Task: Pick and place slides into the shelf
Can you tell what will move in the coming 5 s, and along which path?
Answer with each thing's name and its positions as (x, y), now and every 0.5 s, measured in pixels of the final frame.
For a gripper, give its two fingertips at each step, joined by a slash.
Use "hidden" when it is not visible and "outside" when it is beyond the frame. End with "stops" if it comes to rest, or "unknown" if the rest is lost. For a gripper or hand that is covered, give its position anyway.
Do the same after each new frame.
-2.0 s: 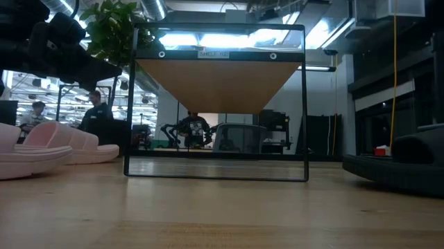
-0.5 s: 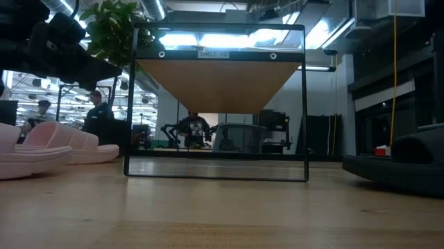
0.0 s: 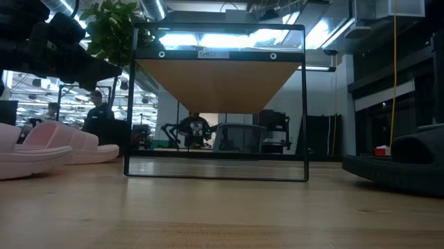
black slide sandal: (413, 165) (412, 165) (407, 153) (400, 130) hidden hidden hidden hidden (259, 8) (232, 24) (225, 29)
robot's right gripper: outside outside outside outside outside outside outside outside outside (231, 4)/(231, 4) (229, 11)/(230, 12)

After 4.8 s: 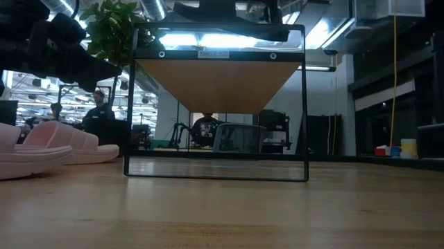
black slide sandal: (229, 19) (219, 44) (235, 47) (244, 48) (245, 48) (244, 49) (242, 51) (239, 54) (236, 56) (233, 58) (232, 59)
robot's right gripper: outside (224, 29)/(224, 29) (217, 54)/(217, 54) (219, 60)/(220, 61) (221, 61)/(221, 61) (217, 62)/(217, 62) (214, 66)/(215, 66) (214, 64)/(215, 65) (211, 59)/(212, 62) (210, 55)/(213, 65) (210, 53)/(213, 63)

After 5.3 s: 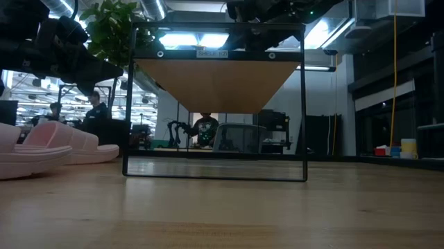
robot's right gripper: (213, 58)/(217, 68) (209, 59)/(213, 69) (207, 61)/(210, 71) (207, 63)/(207, 65) (207, 67)/(207, 68) (211, 72)/(211, 73) (220, 68)/(220, 68) (220, 67)/(220, 68) (218, 70)/(219, 71) (218, 69)/(220, 72) (216, 64)/(221, 74)

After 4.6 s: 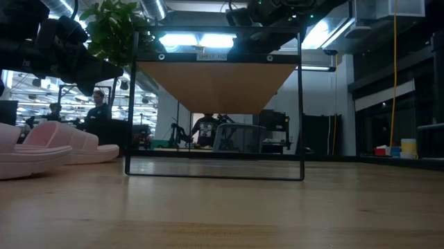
robot's left gripper: (122, 74)/(122, 74) (122, 74)/(122, 74) (122, 74)/(122, 74) (122, 74)/(122, 74) (122, 74)/(122, 74) (124, 72)/(124, 72) (124, 72)/(124, 72) (123, 69)/(123, 69) (121, 53)/(121, 53) (119, 50)/(119, 50) (114, 44)/(114, 44)
robot's right gripper: (218, 68)/(220, 72) (213, 57)/(218, 70) (213, 56)/(218, 70) (214, 51)/(217, 63) (220, 34)/(220, 34) (217, 34)/(217, 34) (218, 36)/(218, 36) (211, 34)/(211, 34) (229, 3)/(229, 3) (247, 17)/(247, 17) (258, 15)/(258, 16)

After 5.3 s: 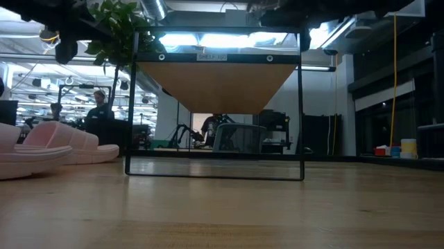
robot's left gripper: (113, 40)/(113, 40) (111, 47)/(111, 47) (115, 52)/(115, 52) (97, 61)/(97, 61) (55, 67)/(55, 67) (62, 96)/(62, 96) (48, 103)/(48, 103) (47, 115)/(47, 115) (47, 127)/(53, 125) (49, 141)/(58, 141) (62, 145)/(71, 146)
robot's right gripper: (260, 25)/(260, 25) (282, 31)/(281, 32) (288, 34)/(288, 34) (287, 35)/(287, 35) (287, 36)/(287, 37) (287, 35)/(287, 35) (287, 34)/(287, 34) (287, 29)/(287, 29) (287, 25)/(287, 25) (287, 20)/(287, 20) (287, 19)/(287, 19)

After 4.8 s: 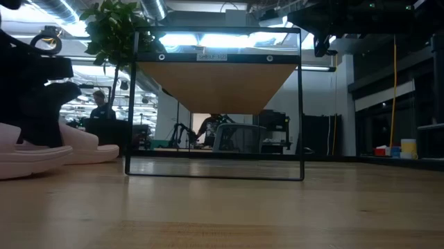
pink slide sandal: (61, 145) (64, 145) (63, 138) (66, 107) (79, 62) (113, 38) (152, 18) (174, 17) (204, 24) (214, 31) (224, 41)
robot's left gripper: (55, 145)/(64, 147) (74, 143)/(77, 143) (74, 140)/(74, 140) (95, 95)/(95, 95) (111, 45)/(111, 45) (127, 19)/(127, 19) outside outside outside (212, 8)/(212, 8) (221, 30)/(221, 30)
robot's right gripper: (287, 20)/(287, 20) (287, 18)/(287, 19) (287, 18)/(287, 19) (287, 19)/(287, 19) (287, 18)/(287, 19) outside outside outside outside stops

